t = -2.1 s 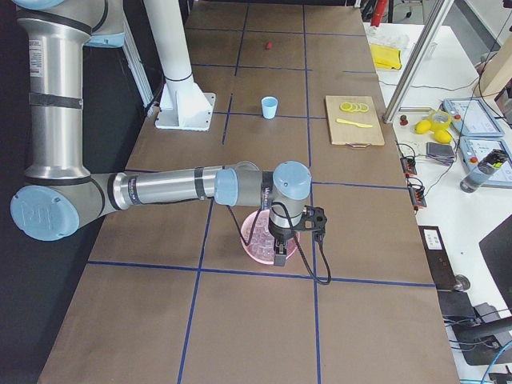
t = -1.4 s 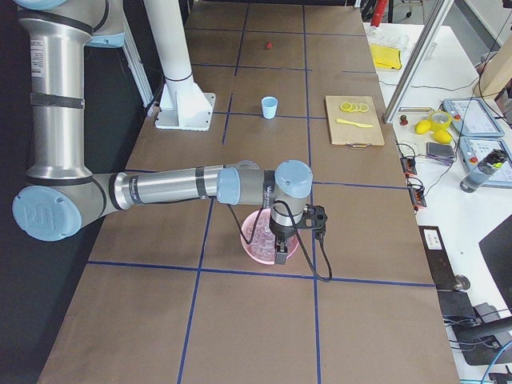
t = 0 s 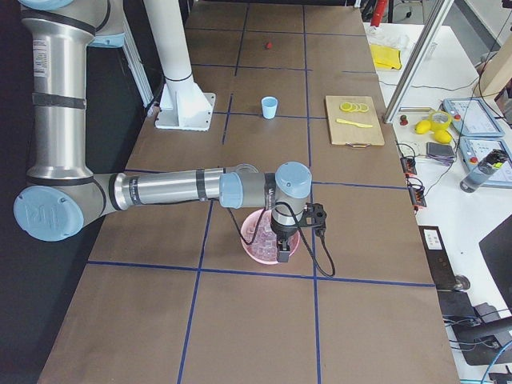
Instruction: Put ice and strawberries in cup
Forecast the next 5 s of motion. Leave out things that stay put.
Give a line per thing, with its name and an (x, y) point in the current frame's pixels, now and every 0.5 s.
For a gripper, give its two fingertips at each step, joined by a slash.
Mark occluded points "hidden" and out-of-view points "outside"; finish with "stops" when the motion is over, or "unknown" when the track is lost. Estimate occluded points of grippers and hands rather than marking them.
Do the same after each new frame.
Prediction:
right gripper: (282, 260)/(283, 252) (278, 257)/(280, 250) (274, 254)/(276, 248) (271, 252)/(274, 247) (271, 252)/(274, 247) (272, 250)/(275, 246) (273, 248)/(275, 244) (274, 235)/(276, 232) (273, 185)/(274, 183) (272, 135)/(273, 133) (272, 114)/(272, 112)

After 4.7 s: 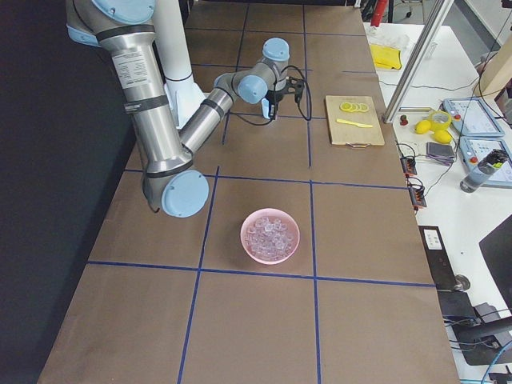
right gripper: (272, 119)/(273, 118) (271, 112)/(272, 110) (271, 105)/(272, 102) (274, 108)/(275, 105) (282, 123)/(283, 120) (282, 154)/(285, 151) (276, 204)/(280, 199) (271, 243)/(276, 237) (272, 245)/(277, 239) stops

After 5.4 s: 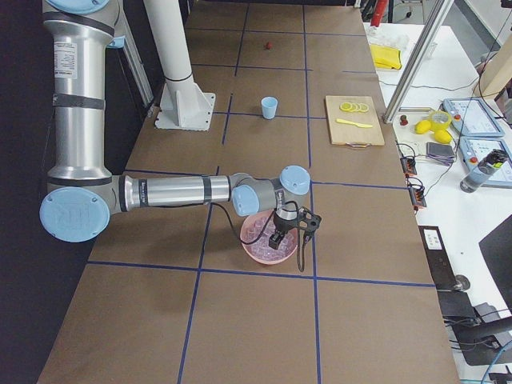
right gripper: (274, 247)/(278, 242) (275, 247)/(279, 243) (276, 247)/(280, 244) (275, 234)/(278, 231) (275, 194)/(278, 192) (275, 141)/(278, 140) (274, 104)/(276, 103) (270, 95)/(272, 94) (268, 96)/(272, 95) (267, 97)/(271, 96) (266, 112)/(271, 111)

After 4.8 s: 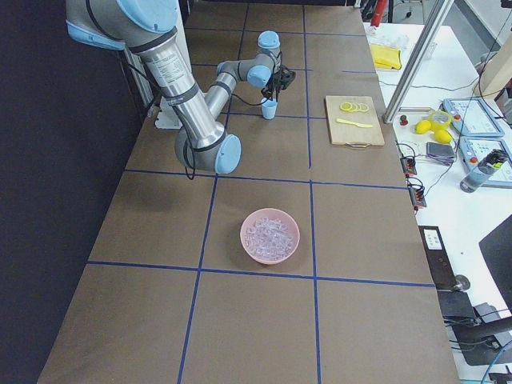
right gripper: (266, 98)/(271, 97) (265, 133)/(270, 132) (263, 168)/(269, 166) (261, 203)/(268, 201) (257, 219)/(265, 219) (261, 224)/(269, 224) (267, 226)/(274, 227) (269, 227)/(276, 228) (268, 228)/(275, 229) stops

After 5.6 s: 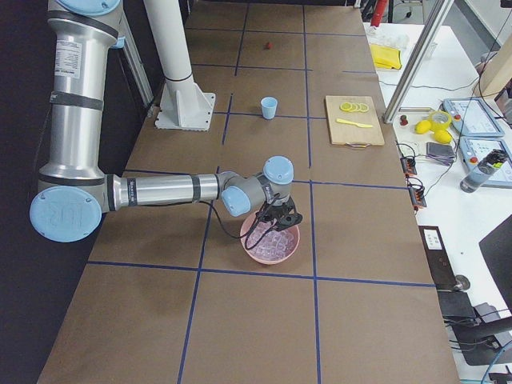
right gripper: (266, 226)/(270, 227) (268, 197)/(272, 197) (271, 167)/(274, 167) (273, 120)/(275, 119) (272, 99)/(275, 98) (269, 98)/(273, 97) (266, 97)/(271, 96) (266, 105)/(271, 104) (269, 123)/(274, 121) (272, 140)/(277, 139) (272, 142)/(277, 140)

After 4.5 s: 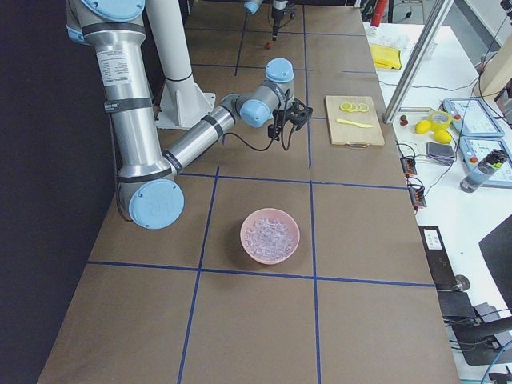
red strawberry: (269, 46) (269, 46) (269, 46) (269, 45) (269, 45) (269, 48) (268, 66) (266, 85) hidden hidden hidden
right gripper: (272, 141)/(277, 139) (272, 142)/(277, 140) (272, 143)/(277, 141) (272, 143)/(277, 142) (272, 143)/(277, 142) (272, 144)/(277, 143) (274, 149)/(279, 147) (275, 153)/(280, 152) stops
left gripper: (274, 41)/(275, 38) (271, 43)/(273, 41) (269, 45)/(271, 43) (268, 46)/(270, 44) (268, 45)/(270, 43) (268, 48)/(269, 46) (267, 66)/(268, 64) (266, 85)/(267, 82) (267, 88)/(269, 86) (268, 91)/(270, 88) (270, 94)/(271, 90)

